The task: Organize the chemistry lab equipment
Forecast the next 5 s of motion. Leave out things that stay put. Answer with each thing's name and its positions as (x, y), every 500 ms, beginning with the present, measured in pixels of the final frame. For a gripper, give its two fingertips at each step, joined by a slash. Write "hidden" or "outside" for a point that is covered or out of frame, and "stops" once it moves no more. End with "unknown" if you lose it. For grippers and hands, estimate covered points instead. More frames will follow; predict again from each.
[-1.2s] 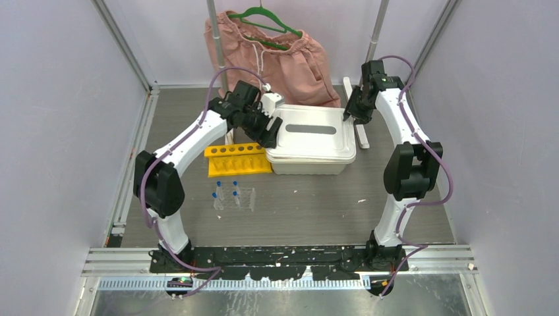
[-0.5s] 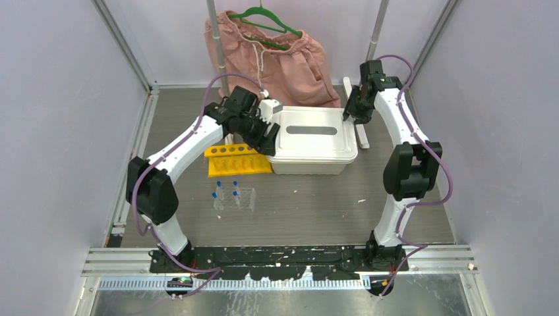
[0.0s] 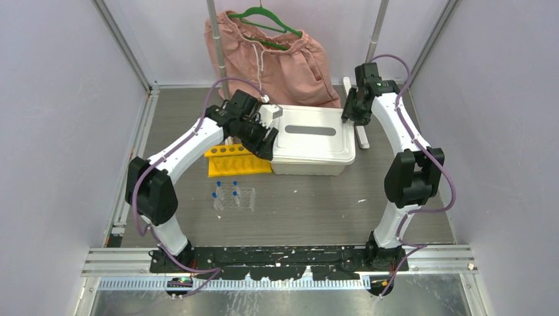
robot's left gripper: (263, 150)/(272, 158) (268, 125)/(279, 134) (266, 125)/(277, 134) (262, 135)/(273, 143) (264, 136)/(275, 144) (267, 126)/(281, 136) (263, 123)/(276, 133) (257, 117)/(276, 131) (188, 98)/(215, 108) (156, 157)/(183, 159) (177, 172)/(198, 172)
robot's right gripper: (344, 122)/(353, 124) (340, 120)/(358, 125) (341, 119)/(357, 123) (343, 121)/(359, 126) (344, 123)/(358, 128) (346, 127)/(358, 131) (346, 126)/(356, 130) (347, 116)/(370, 126) (357, 110)/(381, 122) (372, 144)/(396, 159) (381, 164)/(403, 178)

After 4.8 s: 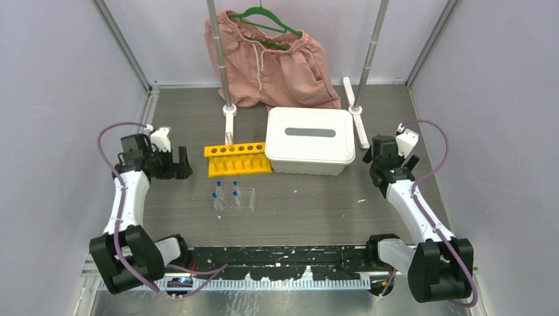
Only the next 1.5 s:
robot's left gripper: (167, 170)/(191, 170) (182, 170)/(203, 169) (180, 155)/(202, 153) (188, 155)/(211, 155)
robot's right gripper: (376, 157)/(399, 170) (385, 164)/(405, 180) (375, 154)/(396, 167) (364, 149)/(387, 157)

